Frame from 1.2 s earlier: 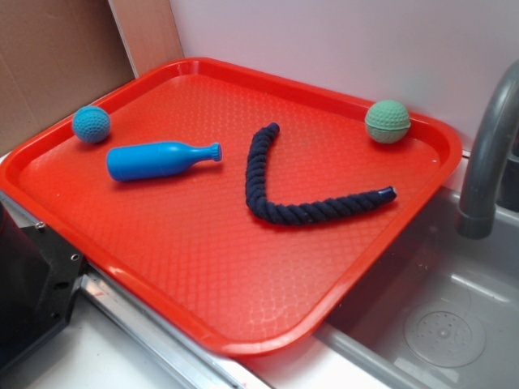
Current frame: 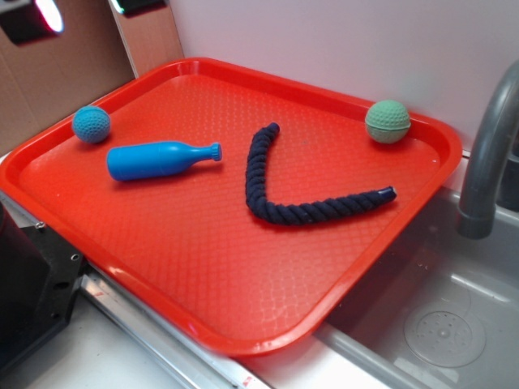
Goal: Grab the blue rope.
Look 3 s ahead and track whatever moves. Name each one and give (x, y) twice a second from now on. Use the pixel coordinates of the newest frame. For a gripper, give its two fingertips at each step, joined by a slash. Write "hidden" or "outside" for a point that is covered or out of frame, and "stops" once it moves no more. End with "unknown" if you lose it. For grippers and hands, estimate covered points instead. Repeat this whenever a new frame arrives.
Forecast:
dark blue rope: (297, 190) (297, 190) (297, 190) (294, 190) (288, 190) (283, 190) (248, 172)
robot's right gripper: (65, 33)/(147, 10) (180, 95)/(252, 68) (223, 148)/(291, 132) (239, 191)/(303, 181) (255, 193)/(298, 184) (260, 190)/(286, 185) (226, 124)/(253, 124)

